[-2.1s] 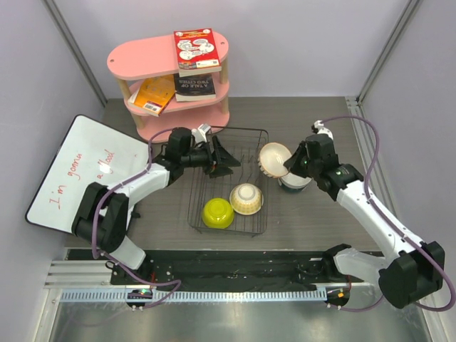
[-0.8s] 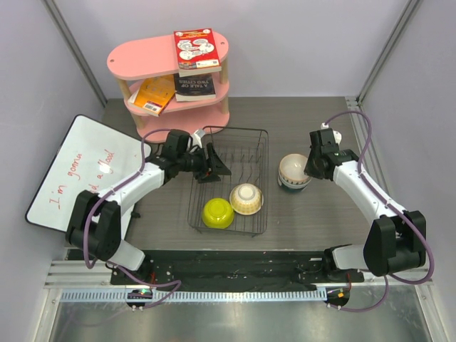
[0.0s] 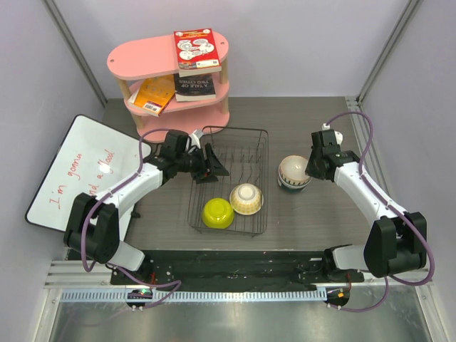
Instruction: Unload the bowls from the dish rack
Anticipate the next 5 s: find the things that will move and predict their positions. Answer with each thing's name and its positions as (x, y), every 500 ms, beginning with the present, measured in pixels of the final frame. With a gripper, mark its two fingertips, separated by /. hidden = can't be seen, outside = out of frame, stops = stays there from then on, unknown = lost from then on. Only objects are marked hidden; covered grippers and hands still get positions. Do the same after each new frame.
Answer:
lime green bowl: (217, 213) (217, 213) (217, 213) (217, 213) (218, 214) (218, 215) (219, 218) stops
robot's left gripper: (218, 179)/(228, 173) (218, 179)/(228, 174) (218, 180)/(228, 174) (213, 192)/(232, 191) (216, 196)/(235, 194) (227, 199)/(245, 196) (231, 203)/(248, 200) (237, 205)/(249, 202) (243, 204)/(246, 203) (235, 204)/(248, 200) (237, 204)/(249, 198)
robot's right gripper: (310, 173)/(312, 174) (307, 173)/(314, 176) (306, 170)/(318, 174) (302, 162)/(320, 167) (279, 174)/(296, 178) (265, 187)/(282, 190) (251, 195)/(268, 196) (250, 199)/(268, 200) (251, 195)/(268, 197) (248, 193)/(266, 195) (248, 191)/(264, 194)

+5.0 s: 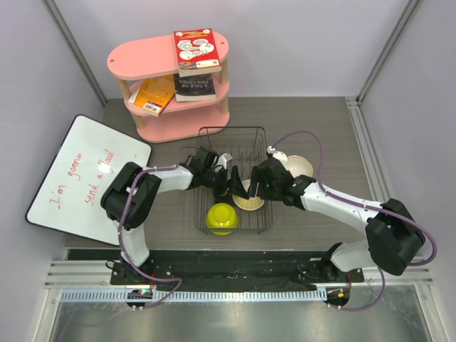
yellow patterned bowl: (249, 194) (249, 193) (248, 192) (246, 191) (246, 191) (243, 192) (236, 188) (231, 184) (230, 172) (241, 154) (263, 167)
lime green bowl: (222, 219) (222, 217) (222, 216) (222, 216) (222, 216) (219, 217) (214, 211) (210, 205) stops
wire dish rack: (233, 180) (233, 177) (231, 177) (231, 177) (230, 177) (228, 178) (219, 176) (212, 174) stops
robot's left gripper: (237, 205)/(249, 198) (239, 202)/(249, 196) (240, 200)/(250, 194) (241, 198)/(250, 190) (242, 198)/(249, 190) (239, 198)/(246, 190) (239, 187)/(242, 186) (238, 183)/(239, 182) (237, 172)/(237, 172) (257, 148)/(258, 149) (277, 179)/(278, 179)
robot's right gripper: (248, 192)/(264, 194) (248, 190)/(264, 193) (248, 189)/(262, 192) (248, 187)/(262, 190) (246, 185)/(262, 189) (246, 189)/(263, 192) (250, 200)/(269, 202) (251, 196)/(270, 199) (256, 190)/(276, 192) (291, 159)/(311, 166) (326, 148)/(347, 159)

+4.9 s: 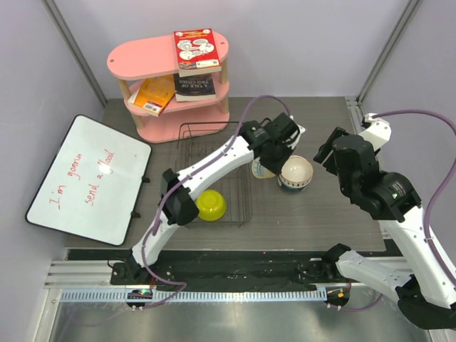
yellow patterned bowl: (264, 165) (261, 170) (233, 178) (249, 194) (244, 201) (238, 208) (236, 208) (236, 207) (235, 207) hidden hidden
robot's left gripper: (278, 173)/(279, 173) (274, 177)/(275, 178) (240, 198)/(241, 199) (249, 209)/(250, 210) (241, 224)/(241, 225) (238, 224)/(238, 225) (237, 222)/(237, 223) (237, 221)/(237, 221) (237, 220)/(237, 221) (238, 216)/(239, 217) (228, 198)/(238, 211)
robot's right gripper: (322, 147)/(343, 157) (319, 162)/(346, 173) (319, 161)/(345, 171) (287, 158)/(311, 164) (260, 153)/(281, 158) (248, 164)/(266, 168) (236, 185)/(254, 187) (233, 192)/(247, 193) (236, 195)/(243, 195) (241, 195)/(242, 195) (244, 191)/(245, 191)

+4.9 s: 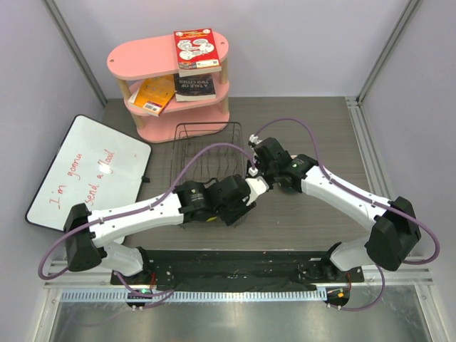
yellow patterned bowl: hidden (239, 194) (275, 167) (293, 173) (298, 173) (297, 169) (296, 170) (296, 170) (294, 169) stops
robot's left gripper: (231, 203)/(238, 213) (218, 188)/(233, 202) (190, 176)/(213, 188) (193, 181)/(216, 192) (194, 181)/(216, 192) (196, 182)/(218, 194) (198, 184)/(220, 196) (199, 184)/(221, 196) stops
robot's right gripper: (243, 192)/(244, 192) (245, 184)/(245, 184) (292, 164)/(292, 165) (312, 174)/(313, 174) (316, 172)/(317, 173) (314, 168)/(315, 169) (310, 171)/(314, 173) (311, 173)/(312, 173) (309, 172)/(310, 172) stops

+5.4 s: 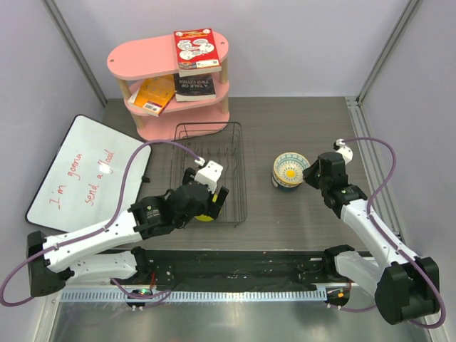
lime green bowl: (206, 206) (206, 206) (206, 206) (206, 206) (206, 206) (206, 206) (206, 206) (206, 205) (209, 202) (216, 199) (223, 196)
robot's left gripper: (201, 186)/(222, 199) (202, 187)/(223, 199) (202, 187)/(223, 199) (202, 187)/(223, 199) (202, 187)/(223, 199) (184, 183)/(209, 191) (195, 195)/(218, 204) (193, 199)/(217, 209) (195, 200)/(218, 209) (204, 201)/(227, 210) (207, 199)/(230, 205)
robot's right gripper: (306, 171)/(307, 172) (305, 168)/(307, 169) (303, 168)/(305, 169) (298, 165)/(307, 171) (298, 168)/(316, 178) (309, 160)/(328, 169) (311, 160)/(331, 169) (311, 162)/(330, 171) stops

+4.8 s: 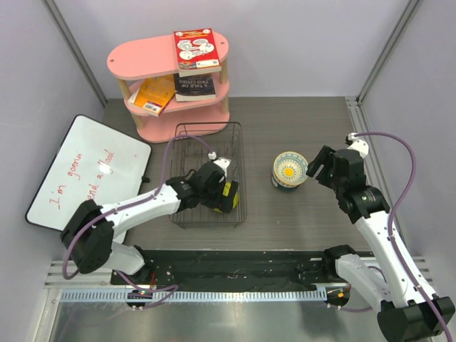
robot's left gripper: (209, 197)/(232, 206) (202, 201)/(224, 202) (210, 197)/(230, 195) (207, 200)/(227, 197) (208, 200)/(227, 197) (205, 200)/(224, 197) (209, 196)/(227, 191) (210, 197)/(227, 191) (211, 198)/(228, 190) (205, 200)/(223, 193) (209, 198)/(224, 192)

